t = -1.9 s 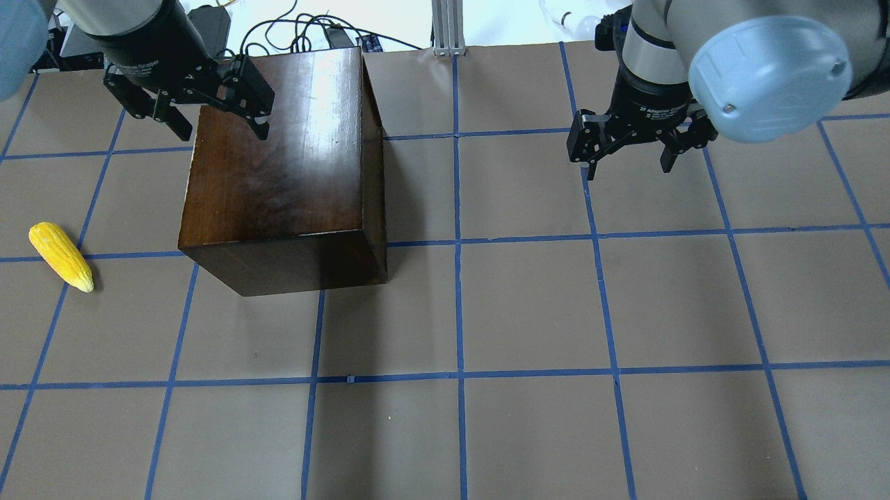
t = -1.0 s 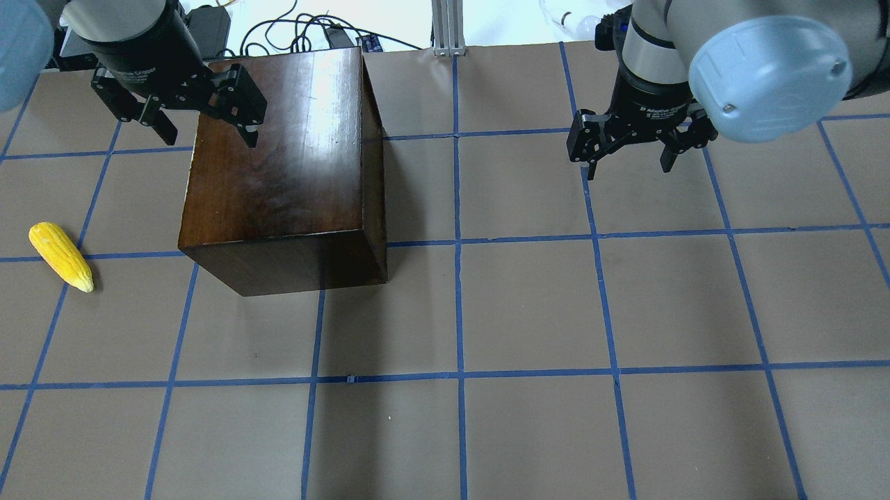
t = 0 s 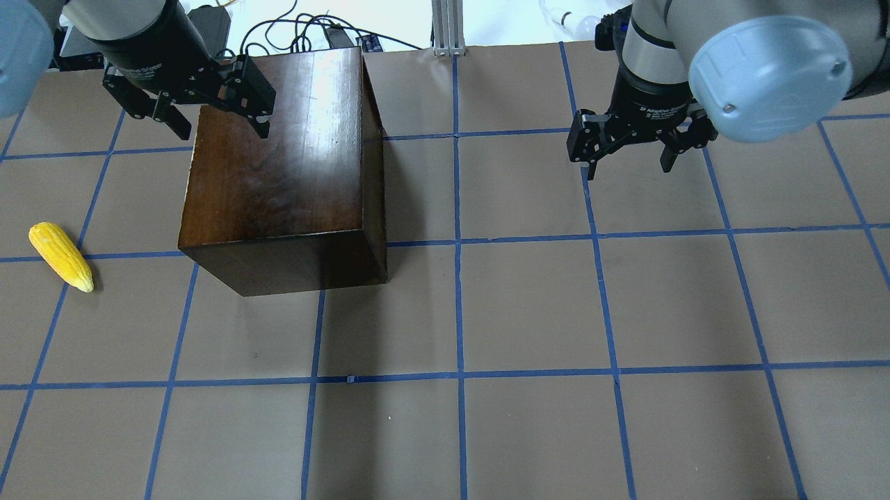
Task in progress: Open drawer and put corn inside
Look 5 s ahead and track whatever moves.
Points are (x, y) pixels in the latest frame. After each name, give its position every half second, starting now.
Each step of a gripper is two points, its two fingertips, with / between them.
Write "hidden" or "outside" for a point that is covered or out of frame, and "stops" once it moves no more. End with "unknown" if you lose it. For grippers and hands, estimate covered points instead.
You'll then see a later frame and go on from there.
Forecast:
robot's left gripper: (193, 135)/(264, 133) (182, 136)/(253, 132) (152, 141)/(220, 136) (113, 148)/(172, 143) (98, 166)/(148, 160) (124, 168)/(168, 160) (139, 171)/(180, 163) (150, 175)/(189, 162) (159, 181)/(197, 166) (164, 185)/(201, 170) (168, 189)/(205, 174)

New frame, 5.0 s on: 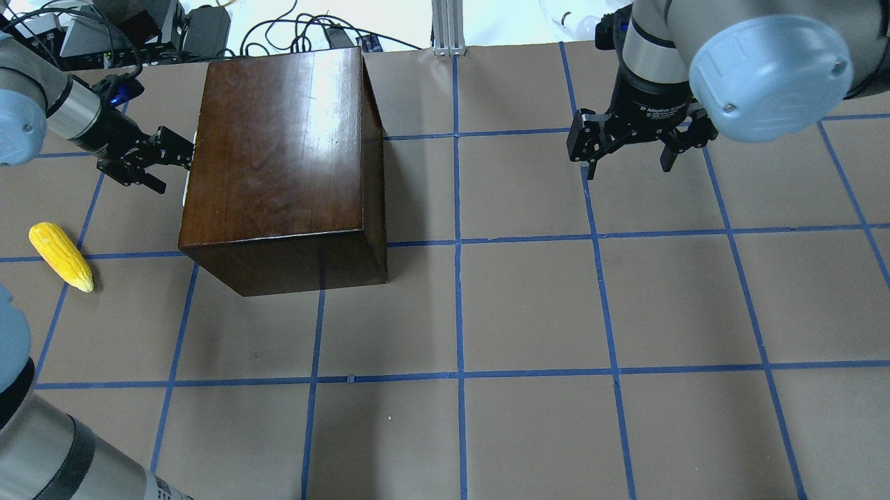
wooden drawer with pale interior: (264, 169) (262, 169) (255, 170) (245, 170) (236, 171) (225, 173) (209, 176) (203, 178) stops
robot's left gripper: (167, 189)/(204, 174) (162, 184)/(200, 170) (156, 184)/(194, 170) (147, 184)/(186, 171) (136, 185)/(175, 173) (113, 192)/(152, 178) (105, 194)/(144, 181) (99, 195)/(138, 182) (92, 198)/(133, 187) (90, 198)/(131, 187) (78, 188)/(120, 177)

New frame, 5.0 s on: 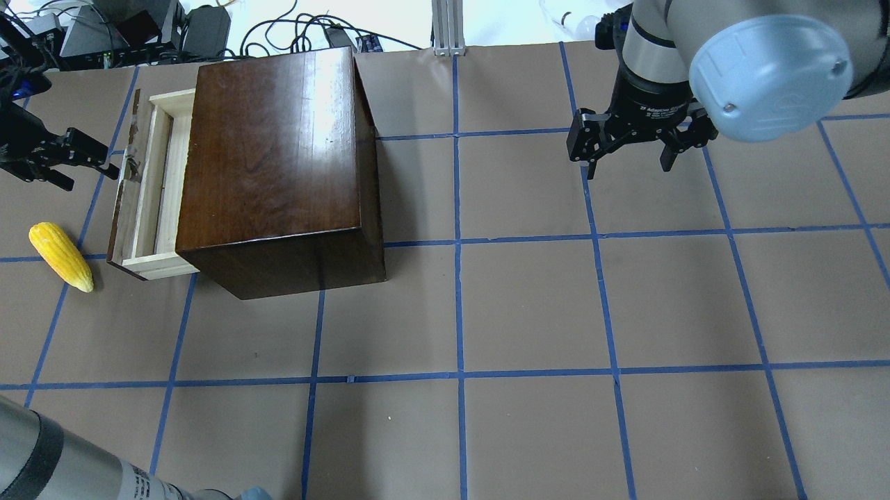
robot's left gripper: (75, 186)/(117, 176) (46, 175)/(93, 167) (24, 176)/(76, 171) (20, 180)/(73, 175) (24, 194)/(74, 189) (18, 213)/(67, 211) (12, 228)/(61, 226) (14, 236)/(63, 228) (22, 254)/(71, 233) (33, 269)/(80, 244) (34, 269)/(81, 245)

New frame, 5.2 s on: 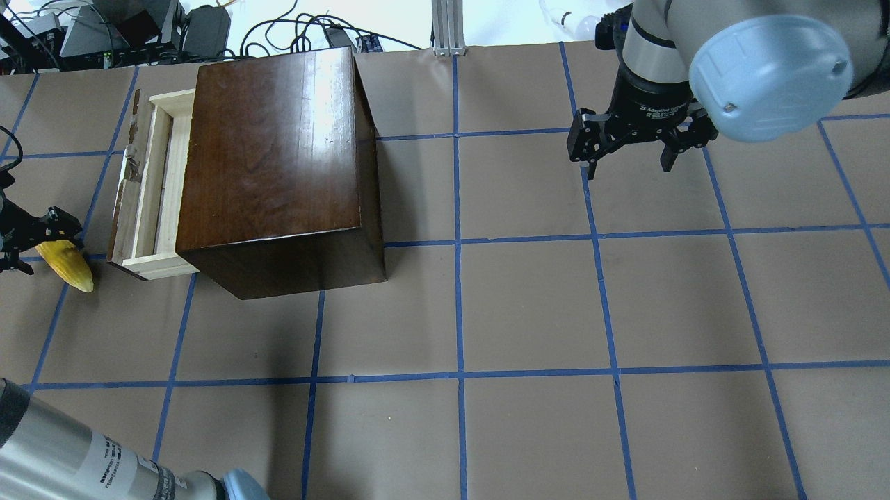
yellow corn cob: (61, 256) (61, 257) (66, 256) (54, 250) (33, 239) (6, 207) (47, 185) (95, 168) (113, 167) (131, 167) (137, 168)
robot's left gripper: (35, 269)/(81, 244) (39, 268)/(83, 244) (64, 256)/(79, 247) (60, 250)/(73, 243) (36, 237)/(50, 230) (4, 204)/(20, 198) (49, 173)/(66, 171) (106, 163)/(122, 163) (129, 165)/(144, 164) (135, 163)/(151, 162) (132, 162)/(160, 159)

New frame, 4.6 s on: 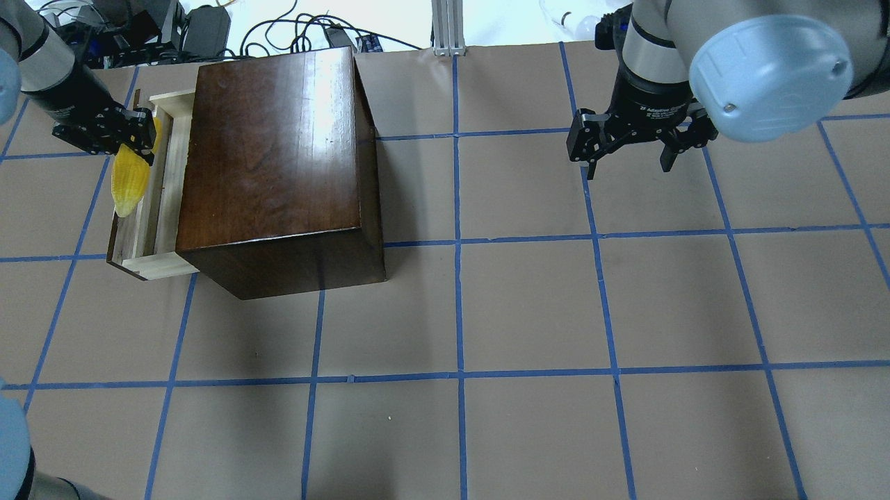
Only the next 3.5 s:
yellow corn cob: (133, 167) (142, 173) (165, 196) stops
robot's left gripper: (137, 163)/(152, 162) (127, 161)/(163, 158) (103, 150)/(159, 145) (106, 141)/(167, 138) (154, 138)/(221, 138) (178, 175)/(248, 173) (178, 163)/(250, 161) (174, 149)/(247, 145)

